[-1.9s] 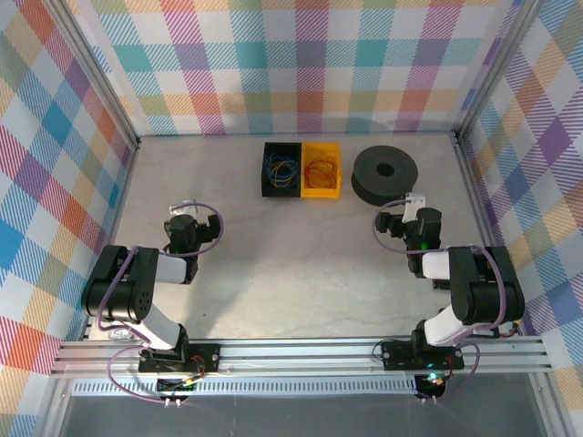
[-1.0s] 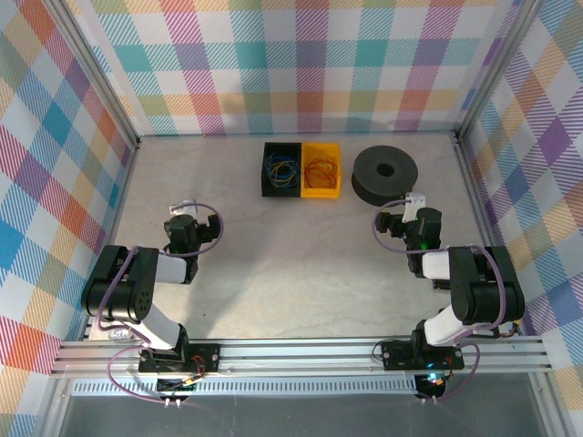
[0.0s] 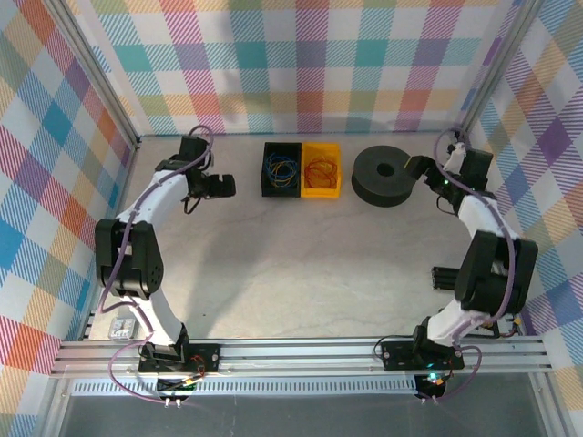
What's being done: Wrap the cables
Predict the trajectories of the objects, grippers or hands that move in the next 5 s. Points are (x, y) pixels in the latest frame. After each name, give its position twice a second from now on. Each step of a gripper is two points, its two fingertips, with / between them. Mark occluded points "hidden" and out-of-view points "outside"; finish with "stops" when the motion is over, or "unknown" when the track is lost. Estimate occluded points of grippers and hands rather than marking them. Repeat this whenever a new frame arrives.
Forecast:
black spool: (384, 176) (384, 176) (384, 176) (376, 181) (364, 190) (342, 208) (313, 231) (306, 239) stops
robot's left gripper: (197, 188)/(228, 188) (205, 209)/(236, 211) stops
robot's right gripper: (411, 164)/(434, 176) (404, 171)/(416, 187) (406, 169)/(412, 181) (406, 174)/(407, 175) (412, 171)/(413, 171) (364, 197)/(364, 198) (331, 220)/(332, 221) (328, 227)/(330, 229) (327, 216)/(347, 222) (314, 160)/(338, 164) (306, 176)/(329, 180)

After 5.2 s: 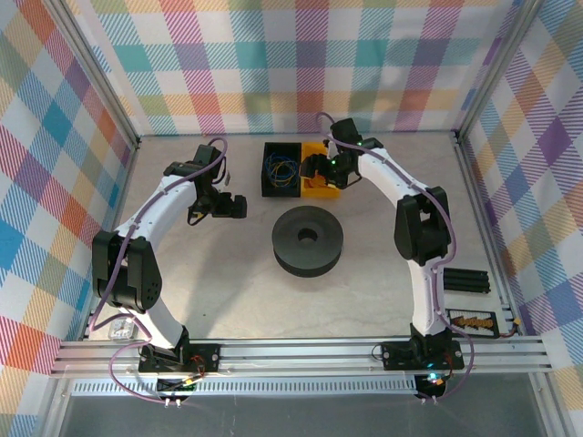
robot's right gripper: (306, 174)/(328, 181) (309, 171)/(328, 179) (313, 168)/(329, 175) (312, 166)/(327, 171) (315, 164)/(324, 167) (316, 165)/(322, 167) (303, 154)/(320, 149) (307, 170)/(318, 161) (312, 167)/(320, 160) stops

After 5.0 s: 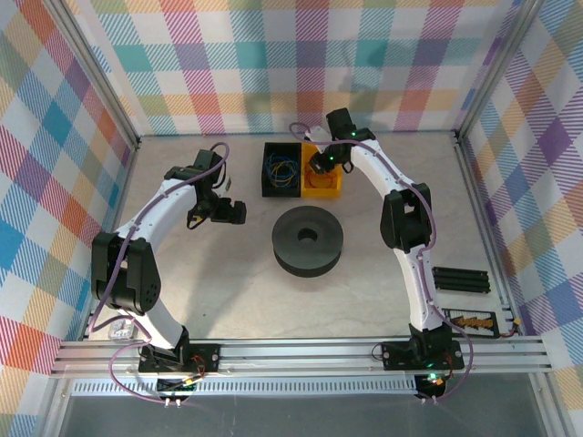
red cable: (320, 173) (319, 173) (319, 162) (314, 160) (301, 169) (291, 176) (292, 174) (291, 174) (287, 175) stops
robot's left gripper: (206, 212)/(237, 218) (206, 212)/(237, 218) (206, 212)/(237, 217) (206, 211)/(237, 217) (240, 186)/(265, 182) (250, 191)/(268, 187) (258, 184)/(269, 181) (266, 186)/(275, 184) (267, 187)/(277, 186) (269, 186)/(273, 185) (268, 187)/(268, 187)
robot's right gripper: (316, 165)/(322, 159) (319, 161)/(319, 161) (319, 155)/(319, 155) (321, 136)/(322, 136) (311, 148)/(312, 148) (309, 165)/(309, 165) (312, 156)/(312, 156) (311, 157)/(311, 157) (306, 159)/(306, 159) (294, 166)/(294, 166) (301, 165)/(301, 165)

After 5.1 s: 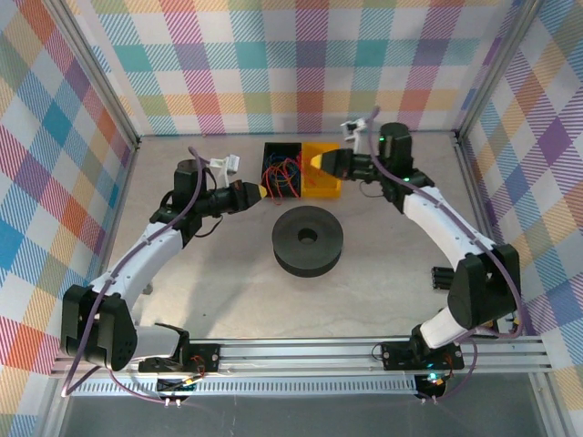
red cable: (284, 176) (216, 179) (268, 170) (273, 164) (276, 167) (280, 169) (281, 169) (283, 168) (286, 167) (294, 167) (301, 166)
robot's left gripper: (263, 187)/(264, 187) (209, 179)/(209, 179) (236, 172)/(237, 172) (242, 157)/(243, 157) (257, 164)/(258, 164) (258, 164)/(259, 164) (258, 165)/(259, 165) (260, 166)/(260, 166) (263, 170)/(263, 170) (264, 178)/(265, 179) (262, 181)/(263, 181)
robot's right gripper: (315, 158)/(315, 158) (391, 147)/(391, 147) (380, 156)/(380, 156) (351, 182)/(360, 186) (320, 187)/(330, 187) (308, 182)/(317, 182) (305, 177)/(311, 176) (305, 175)/(311, 174) (305, 167)/(310, 166) (317, 159)/(317, 159) (360, 162)/(361, 162)

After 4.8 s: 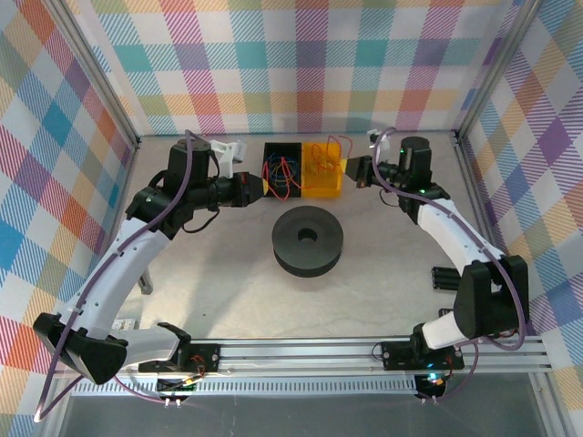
red cable: (302, 168) (299, 164) (296, 160) (277, 167) (279, 175) (338, 212) (322, 165) (322, 152) stops
robot's left gripper: (265, 183)/(265, 183) (204, 174)/(205, 174) (137, 171)/(138, 171) (87, 163)/(87, 162) (71, 169)/(72, 169) (45, 168)/(46, 168) (160, 172)/(184, 169) (206, 208)/(236, 207) (223, 215)/(244, 198) (216, 207)/(228, 183) (200, 210)/(210, 186)
robot's right gripper: (344, 160)/(344, 160) (399, 160)/(399, 160) (443, 164)/(443, 164) (454, 179)/(454, 179) (454, 185)/(454, 185) (464, 184)/(464, 184) (452, 163)/(452, 163) (436, 149)/(436, 149) (434, 152)/(434, 152) stops

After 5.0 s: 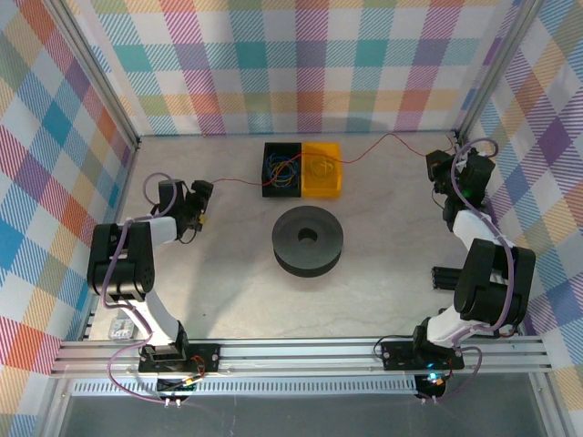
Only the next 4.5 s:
red cable: (319, 154) (318, 156) (318, 156) (318, 159) (307, 175) (287, 195) (285, 191) (282, 182) (280, 188) (283, 189)
robot's left gripper: (200, 210)/(209, 186) (195, 197)/(200, 180) (197, 194)/(201, 178) (203, 203)/(206, 188) (204, 194)/(204, 194) (180, 155)/(181, 155) (182, 138)/(183, 138) (183, 128)/(184, 127) (188, 125)/(188, 125) (210, 123)/(211, 123)
robot's right gripper: (431, 153)/(431, 153) (429, 159)/(429, 159) (428, 160)/(428, 160) (428, 159)/(428, 159) (423, 162)/(423, 162) (396, 166)/(404, 178) (395, 165)/(413, 185) (396, 172)/(418, 192) (413, 169)/(442, 185) (276, 155)/(295, 136)

